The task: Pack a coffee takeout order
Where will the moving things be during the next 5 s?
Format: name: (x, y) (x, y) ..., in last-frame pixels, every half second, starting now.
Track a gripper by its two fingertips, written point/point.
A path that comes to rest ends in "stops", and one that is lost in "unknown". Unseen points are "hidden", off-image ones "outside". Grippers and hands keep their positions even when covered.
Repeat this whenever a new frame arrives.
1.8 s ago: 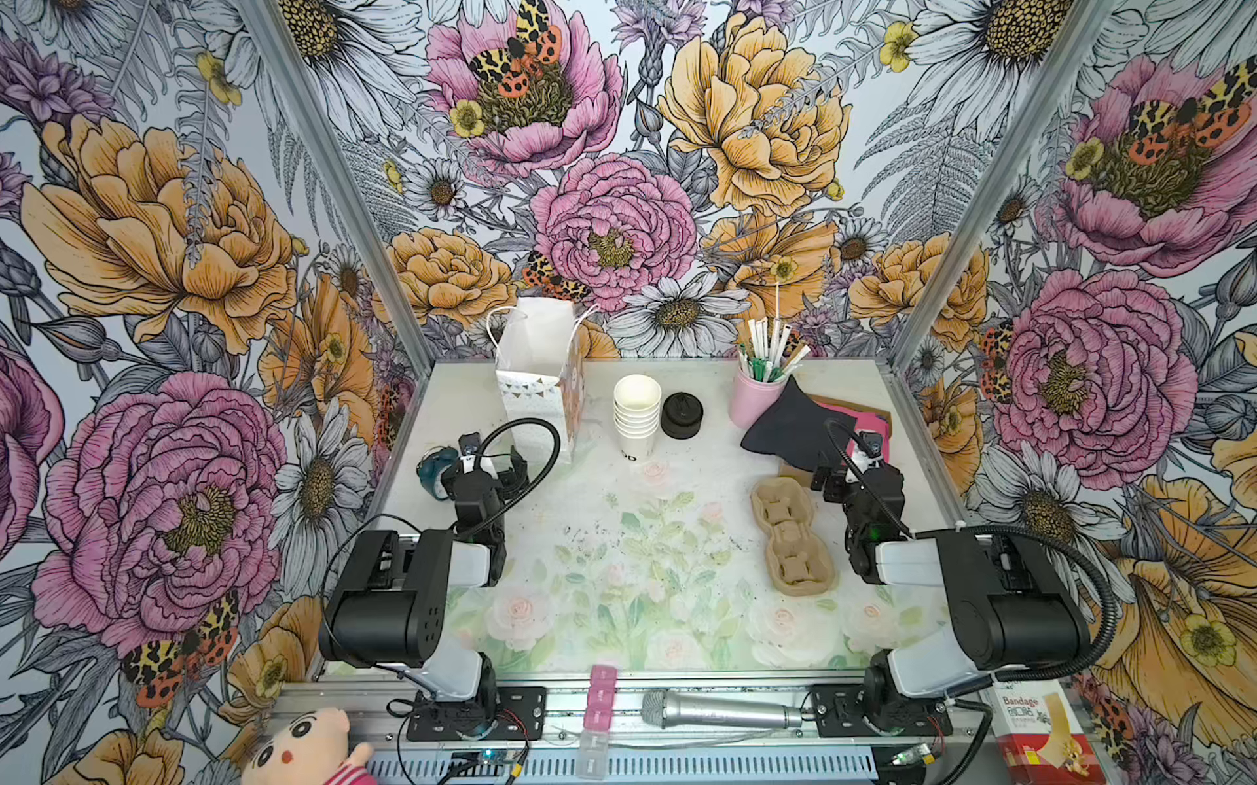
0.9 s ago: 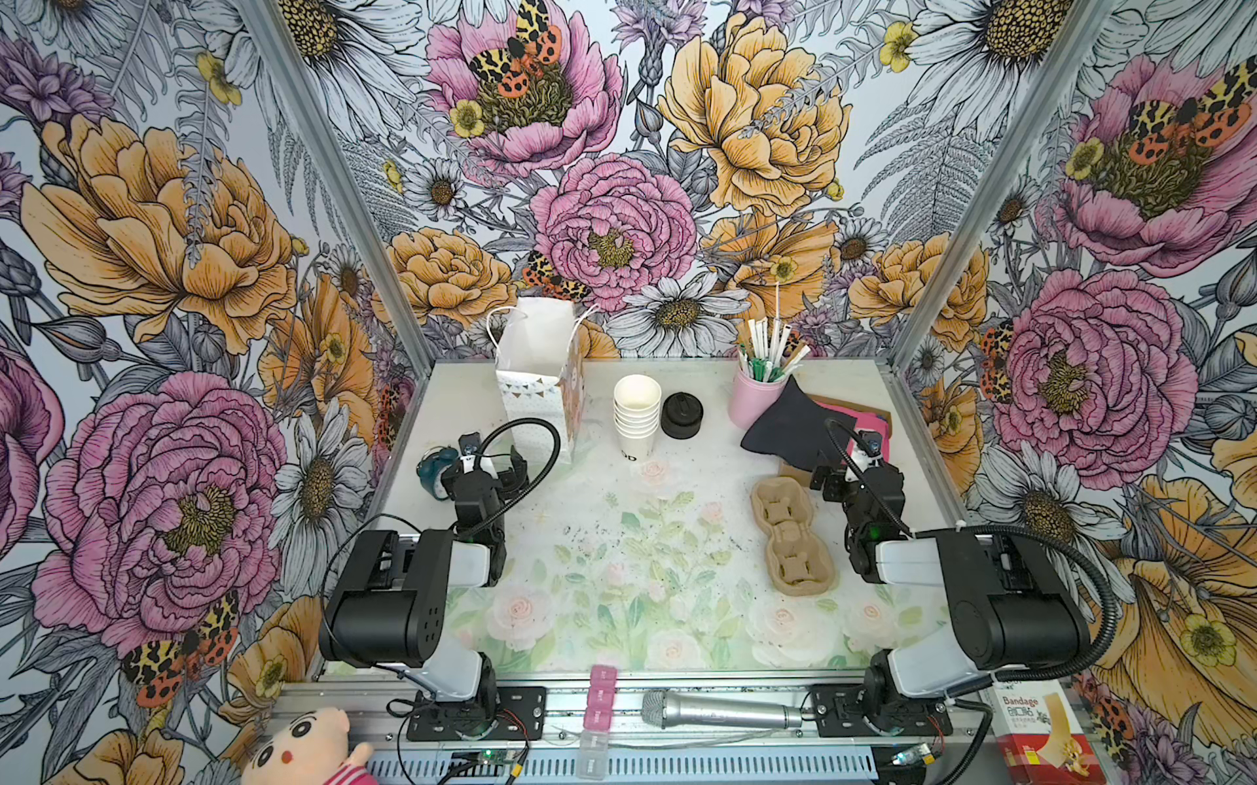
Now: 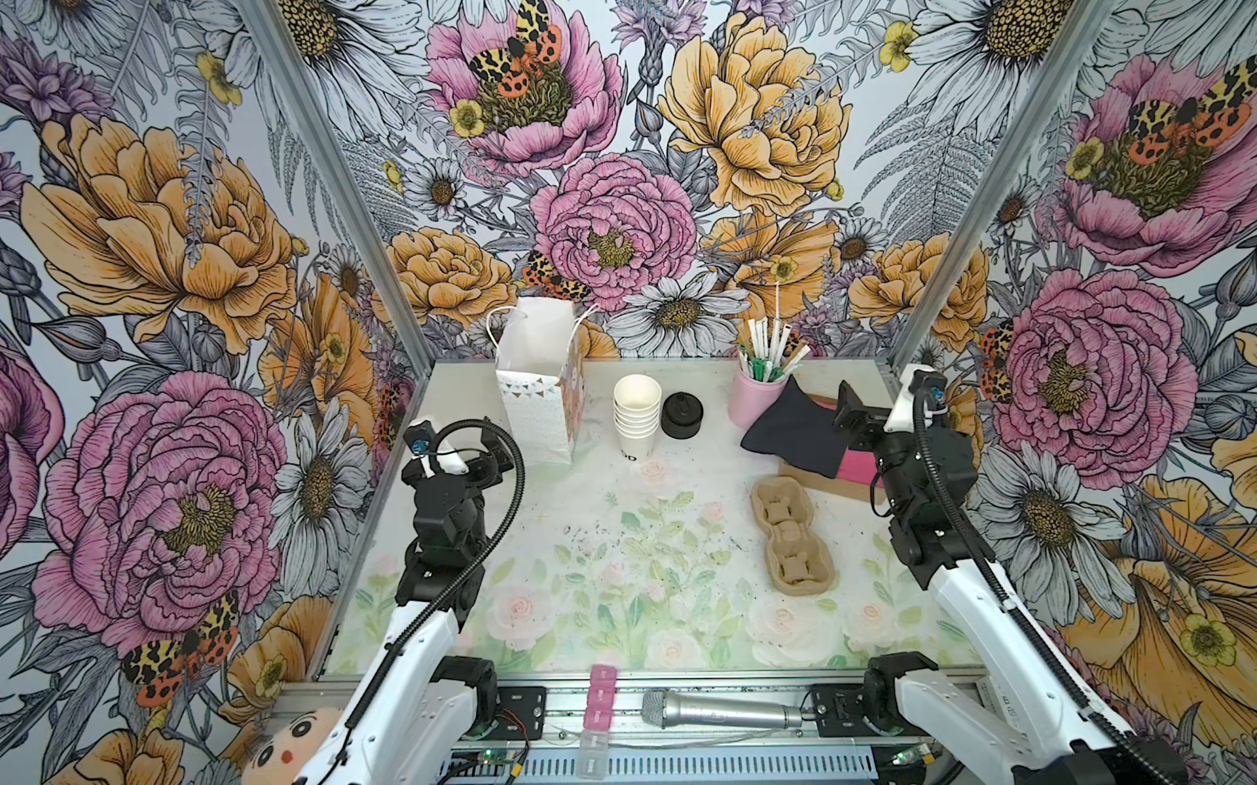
white paper cup: (636, 402) (636, 402) (636, 402) (636, 402) (636, 402) (636, 402) (636, 402) (637, 392) (646, 368) (668, 349) (665, 455)
robot's left gripper: (432, 441)/(488, 421) (506, 428)/(555, 428) (554, 436)/(598, 441) (562, 437)/(604, 438) stops
robot's right gripper: (842, 386)/(899, 393) (690, 389)/(734, 373) (654, 379)/(680, 374) (652, 383)/(667, 382) (656, 386)/(661, 386) (658, 385)/(659, 385) (656, 384)/(657, 384) (658, 376)/(659, 376) (666, 351)/(667, 351) (693, 331)/(694, 331) (694, 436)/(696, 436)

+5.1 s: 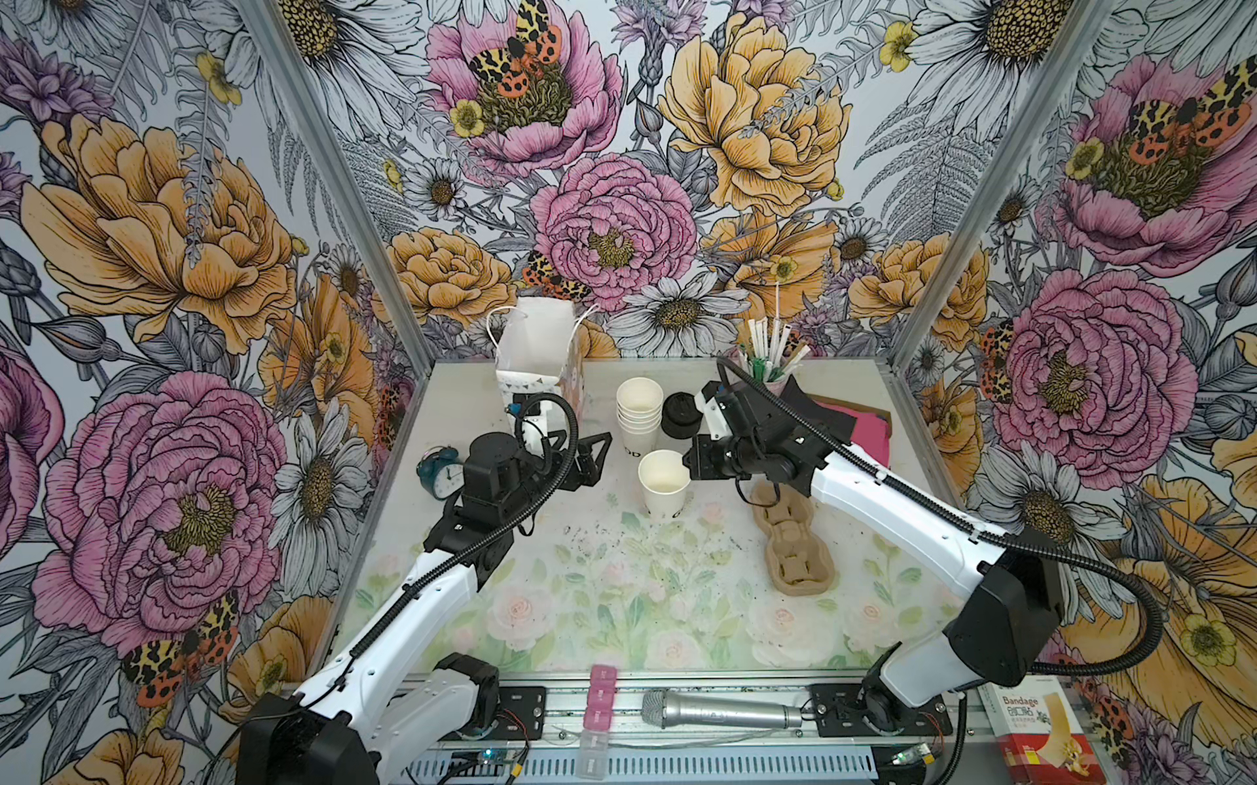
white paper cup: (664, 483) (656, 516) stops
robot's right gripper: (685, 459)/(686, 459) (675, 495)/(676, 495) (676, 503)/(677, 503) (668, 506)/(685, 505) (676, 422)/(712, 423) (673, 413)/(713, 411) (672, 410)/(710, 406) stops

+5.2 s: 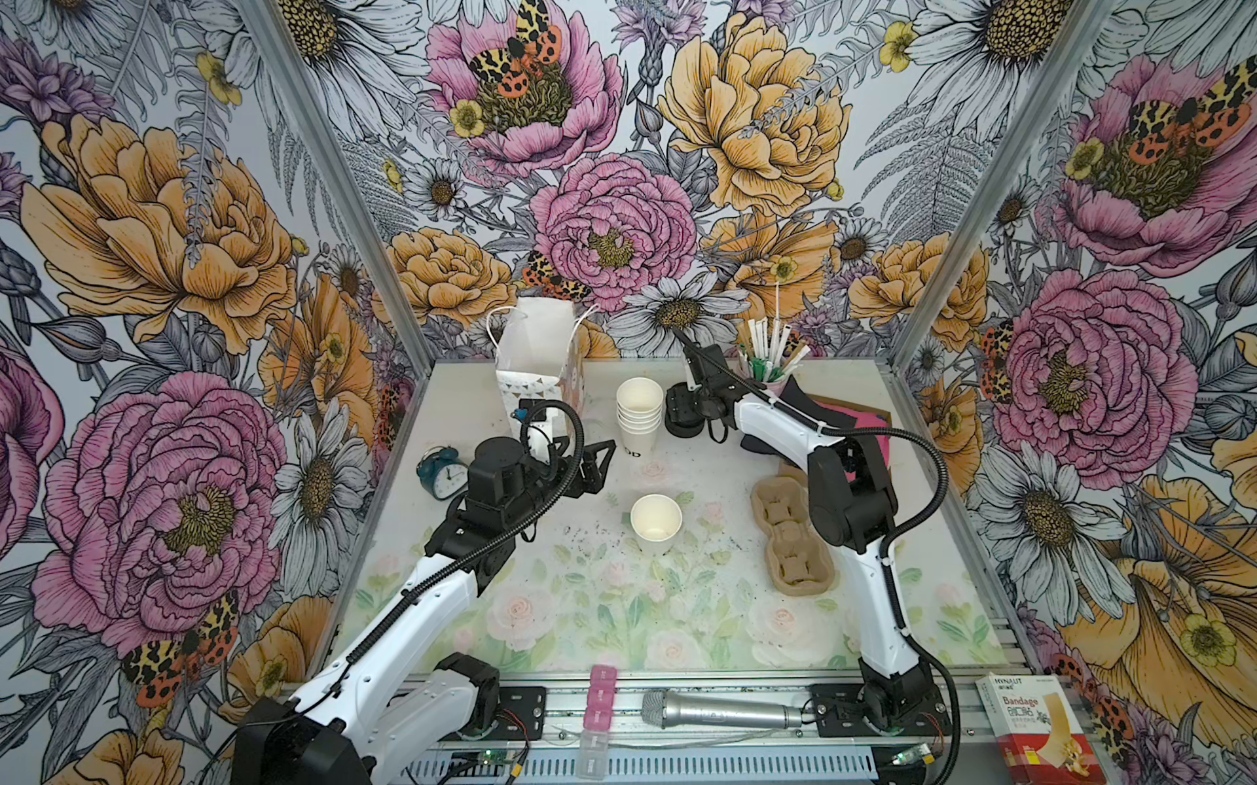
black cup lid: (685, 400) (684, 418) (682, 436) (676, 459) (668, 485) (660, 511) stops
robot's left gripper: (570, 440)/(614, 445) (570, 441)/(614, 446) (573, 443)/(615, 447) (582, 462)/(619, 461) (589, 474)/(624, 471) (601, 484)/(634, 480) stops
robot's right gripper: (670, 403)/(701, 398) (680, 395)/(713, 391) (686, 415)/(721, 408) (653, 484)/(684, 469) (642, 517)/(673, 500) (644, 524)/(674, 507) stops

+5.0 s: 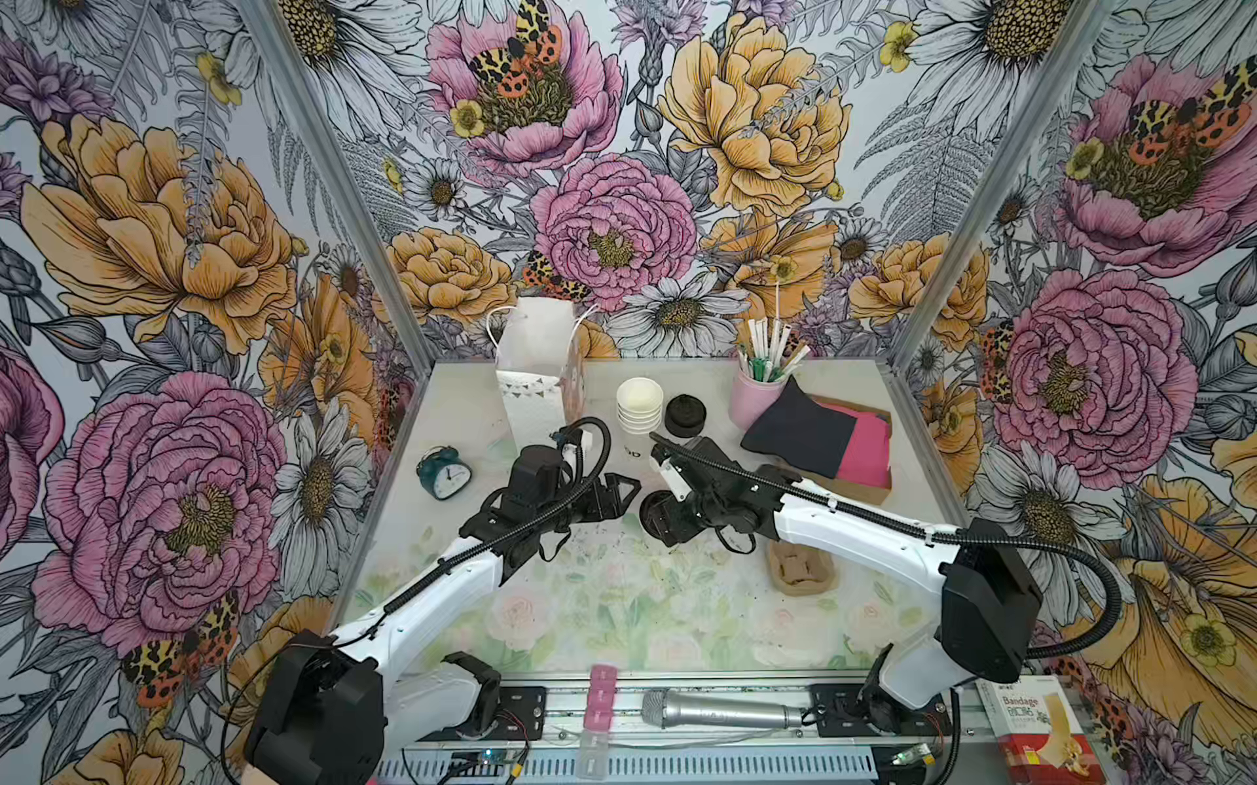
robot's left gripper: (607, 489)/(639, 486) (610, 492)/(642, 489) (612, 493)/(644, 489) (612, 492)/(644, 488) (613, 493)/(645, 489) (613, 494)/(645, 490) (614, 492)/(646, 488) (636, 494)/(661, 492) (647, 509)/(667, 505) stops
robot's right gripper: (650, 524)/(682, 505) (649, 527)/(682, 506) (650, 526)/(683, 505) (652, 524)/(684, 504) (658, 513)/(690, 494) (656, 518)/(691, 498) (653, 521)/(694, 496) (680, 481)/(717, 471) (685, 496)/(714, 490) (681, 499)/(708, 493) (677, 498)/(701, 494)

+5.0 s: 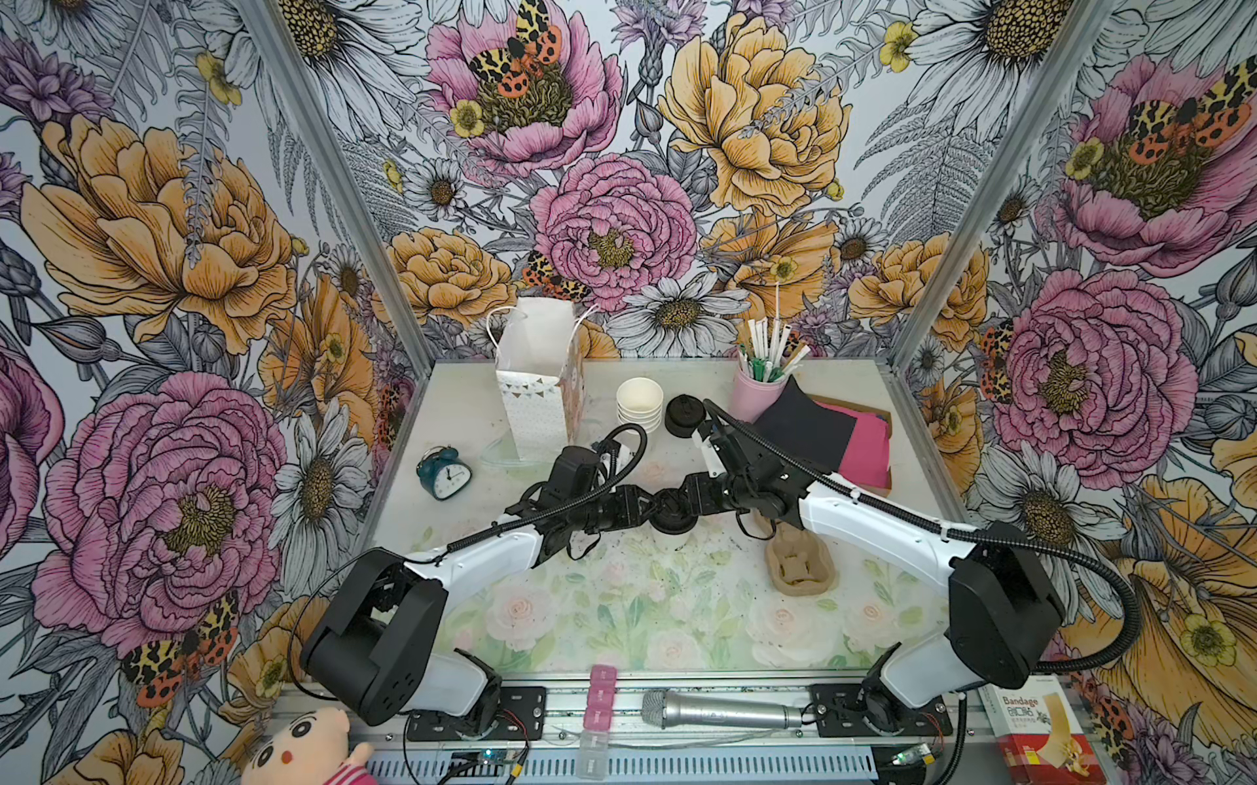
robot's left gripper: (651, 509)/(662, 506) (652, 508)/(662, 506) (654, 508)/(664, 506) (654, 505)/(668, 504) (640, 508)/(659, 507) (650, 528)/(667, 519) (658, 523)/(669, 514) (661, 518)/(667, 513) (648, 519)/(663, 508) (643, 487)/(663, 477) (655, 476)/(678, 470)

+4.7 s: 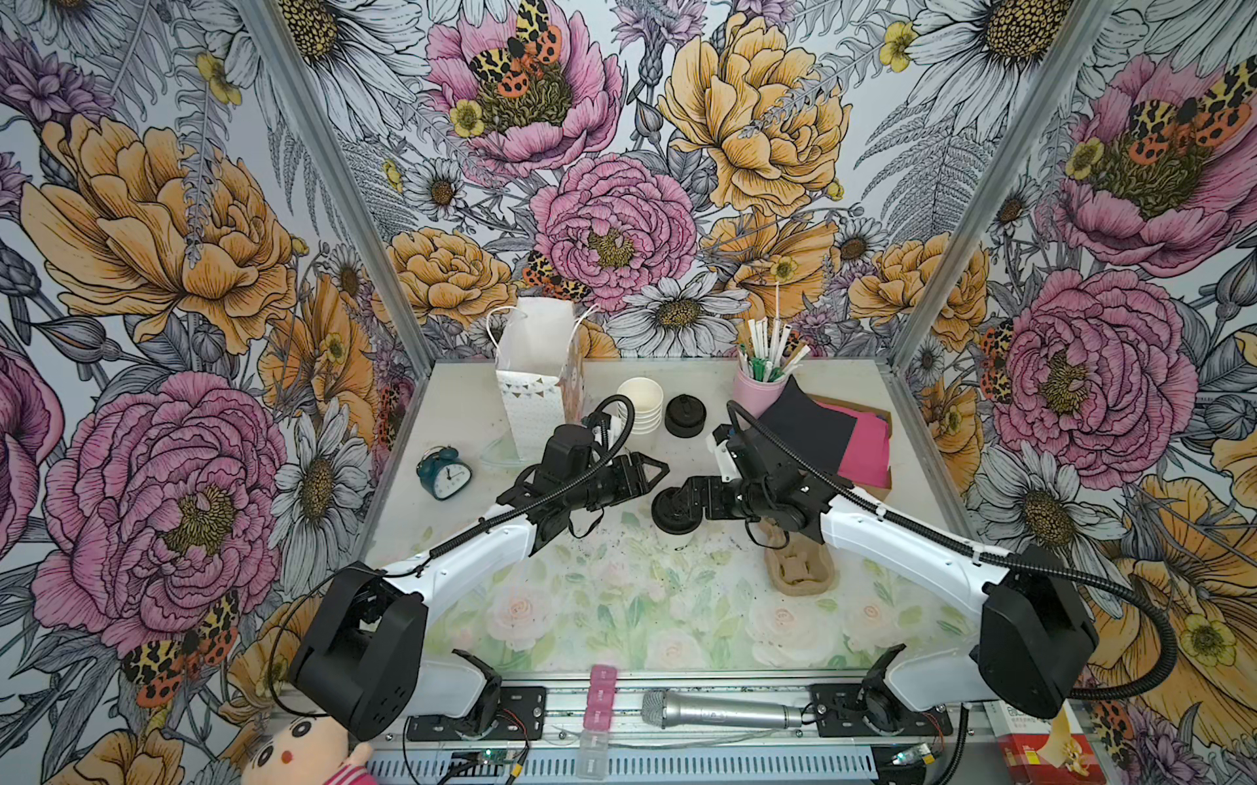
robot's left gripper: (646, 478)/(668, 470) (658, 481)/(681, 477) (657, 494)/(675, 491) (647, 507)/(666, 505) (645, 506)/(663, 503) (645, 505)/(664, 501) (646, 505)/(665, 501) (646, 504)/(665, 500) (635, 506)/(660, 500) (610, 480)/(636, 471) (611, 484)/(637, 476)
robot's right gripper: (674, 501)/(712, 501) (682, 520)/(716, 521) (680, 514)/(705, 513) (679, 510)/(696, 509) (676, 500)/(688, 499) (683, 496)/(700, 497) (692, 498)/(706, 500) (689, 496)/(696, 497) (679, 487)/(686, 486) (674, 485)/(687, 482) (671, 484)/(696, 479)

